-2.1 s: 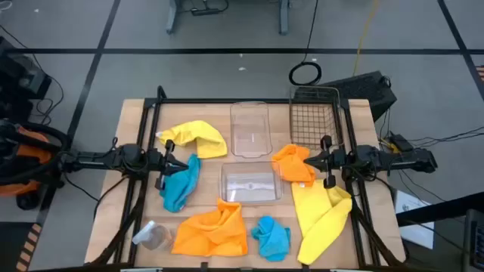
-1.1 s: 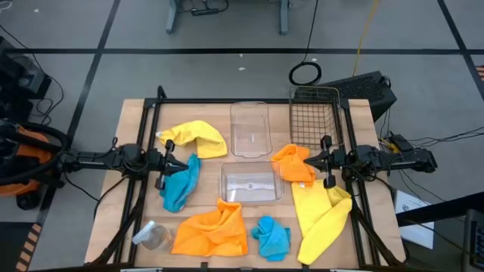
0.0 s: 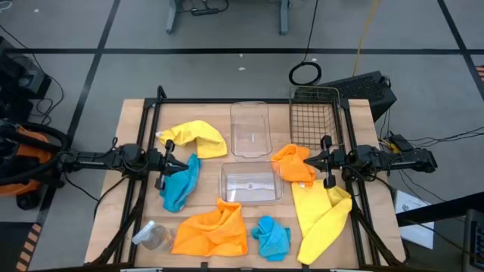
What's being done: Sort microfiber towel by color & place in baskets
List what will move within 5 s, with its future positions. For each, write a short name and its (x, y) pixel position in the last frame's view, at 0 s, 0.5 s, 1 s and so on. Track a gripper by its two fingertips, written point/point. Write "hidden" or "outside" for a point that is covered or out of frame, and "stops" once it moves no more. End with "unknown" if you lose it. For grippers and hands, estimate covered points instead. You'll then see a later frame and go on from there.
robot's left gripper: (189, 167)/(188, 169) (189, 167)/(188, 169) (189, 167)/(188, 169) (189, 167)/(189, 169) (189, 167)/(188, 168) (189, 161)/(189, 162) (190, 160)/(189, 161) (187, 146)/(187, 148) (179, 144)/(179, 145) (201, 150)/(200, 157) (217, 168)/(216, 176)
robot's right gripper: (304, 161)/(304, 161) (304, 161)/(304, 161) (304, 161)/(304, 161) (305, 158)/(305, 158) (311, 151)/(311, 151) (319, 131)/(319, 131) (299, 139)/(299, 139) (290, 150)/(290, 150) (289, 155)/(289, 155) (295, 171)/(295, 171) (300, 178)/(301, 177)

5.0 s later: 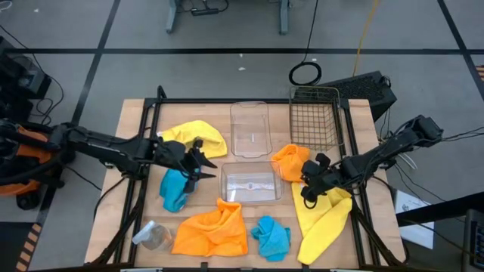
small crumpled orange towel: (293, 164) (293, 164) (292, 164) (291, 168) (281, 175) (272, 183) (269, 181) (266, 177) (264, 175) (260, 178) (263, 183)
robot's left gripper: (217, 168)/(216, 176) (221, 171)/(219, 179) (222, 171)/(220, 179) (231, 171)/(230, 180) (245, 169)/(244, 178) (247, 170)/(246, 179) (266, 180)/(265, 189) (267, 177)/(267, 186) (268, 176)/(267, 186) (267, 181)/(266, 191) (255, 183)/(252, 193)
robot's right gripper: (300, 178)/(301, 177) (296, 175)/(304, 162) (296, 175)/(299, 171) (298, 176)/(298, 176) (293, 179)/(293, 179) (283, 196)/(283, 196) (277, 179)/(277, 179) (270, 179)/(271, 174) (265, 191)/(269, 172) (256, 185)/(258, 173) (260, 181)/(260, 180)

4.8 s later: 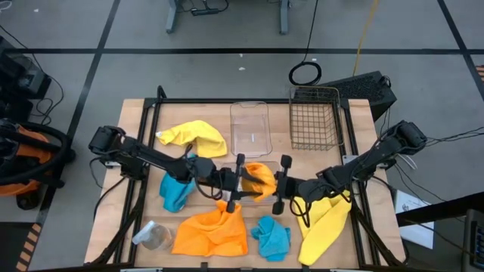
small crumpled orange towel: (258, 181) (268, 186) (279, 191) (281, 191) (276, 186) (271, 179) (274, 167) (302, 117) (313, 97) (309, 101) (309, 106)
robot's left gripper: (264, 184)/(262, 194) (243, 179)/(241, 189) (239, 177)/(238, 187) (258, 187)/(256, 199) (267, 170)/(267, 188) (267, 182)/(267, 183) (263, 170)/(262, 186) (246, 162)/(245, 181) (246, 155)/(247, 174) (244, 151)/(246, 169) (242, 152)/(244, 170)
robot's right gripper: (257, 180)/(257, 178) (266, 181)/(267, 180) (285, 184)/(285, 184) (277, 196)/(277, 195) (271, 192)/(272, 188) (264, 188)/(270, 169) (267, 175)/(268, 174) (303, 115)/(303, 115) (312, 94)/(313, 94) (309, 97)/(310, 97) (305, 104)/(306, 103)

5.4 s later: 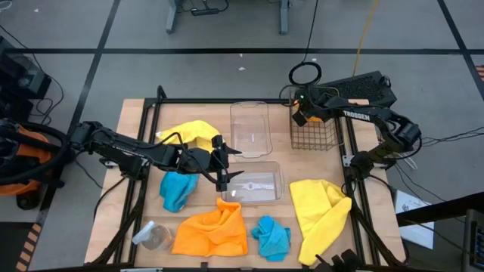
large orange towel: (214, 232) (214, 232) (214, 232) (214, 232) (214, 232) (214, 232) (215, 233) (227, 236) (243, 230) (245, 207) (248, 196)
robot's left gripper: (241, 153)/(243, 171) (241, 153)/(242, 171) (240, 169)/(240, 188) (221, 213)/(217, 233) (218, 224)/(216, 243) (220, 221)/(219, 238) (221, 225)/(219, 234) (227, 238)/(227, 240) (239, 228)/(239, 229) (242, 204)/(242, 205) (247, 192)/(247, 194)
robot's right gripper: (306, 108)/(310, 105) (310, 112)/(318, 106) (303, 126)/(311, 118) (290, 174)/(289, 159) (273, 213)/(272, 197) (275, 232)/(274, 215) (280, 235)/(278, 218) (273, 251)/(270, 234) (254, 258)/(253, 241) (252, 238)/(258, 223) (251, 224)/(259, 208)

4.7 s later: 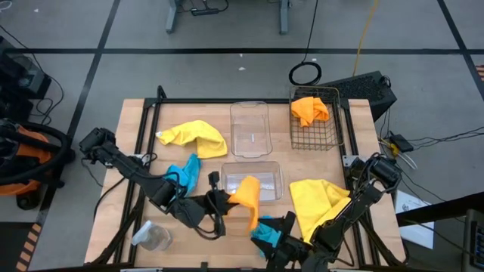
large orange towel: (246, 198) (250, 195) (238, 212) (245, 214) (262, 223) (259, 218) (257, 216) (259, 216) (261, 223) (263, 226) (265, 224)
robot's left gripper: (244, 198)/(244, 199) (250, 202)/(250, 203) (249, 219)/(249, 220) (244, 225)/(242, 231) (236, 220)/(233, 238) (247, 223)/(248, 242) (258, 211)/(260, 227) (262, 212)/(261, 228) (259, 224)/(259, 225) (260, 226)/(260, 227) (264, 224)/(263, 225)
robot's right gripper: (251, 237)/(258, 219) (248, 211)/(258, 196) (233, 219)/(239, 201) (241, 221)/(242, 219) (264, 222)/(264, 222) (259, 216)/(259, 216) (257, 216)/(257, 216) (256, 222)/(257, 220) (266, 237)/(264, 222) (279, 237)/(280, 219) (268, 231)/(269, 209)

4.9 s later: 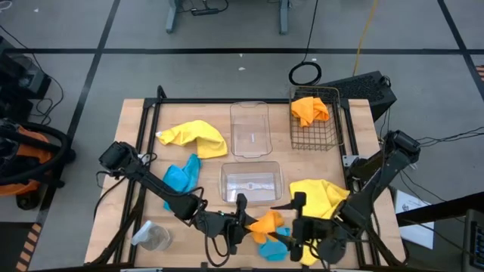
large orange towel: (265, 226) (265, 216) (269, 192) (301, 128) (309, 122) (310, 127) (312, 131) stops
robot's left gripper: (263, 225)/(262, 227) (265, 216)/(265, 218) (258, 185)/(259, 196) (250, 172)/(252, 186) (249, 163)/(253, 177) (251, 170)/(252, 185) (251, 172)/(252, 187) (241, 166)/(242, 180) (211, 132)/(217, 146) (195, 127)/(199, 136) (195, 130)/(198, 137)
robot's right gripper: (269, 233)/(271, 209) (268, 219)/(268, 212) (274, 196)/(275, 194) (312, 125)/(313, 124) (320, 119)/(321, 118) (314, 120)/(318, 116) (313, 124)/(324, 115) (290, 144)/(297, 132) (275, 188)/(277, 175) (269, 188)/(272, 176) (268, 186)/(272, 174)

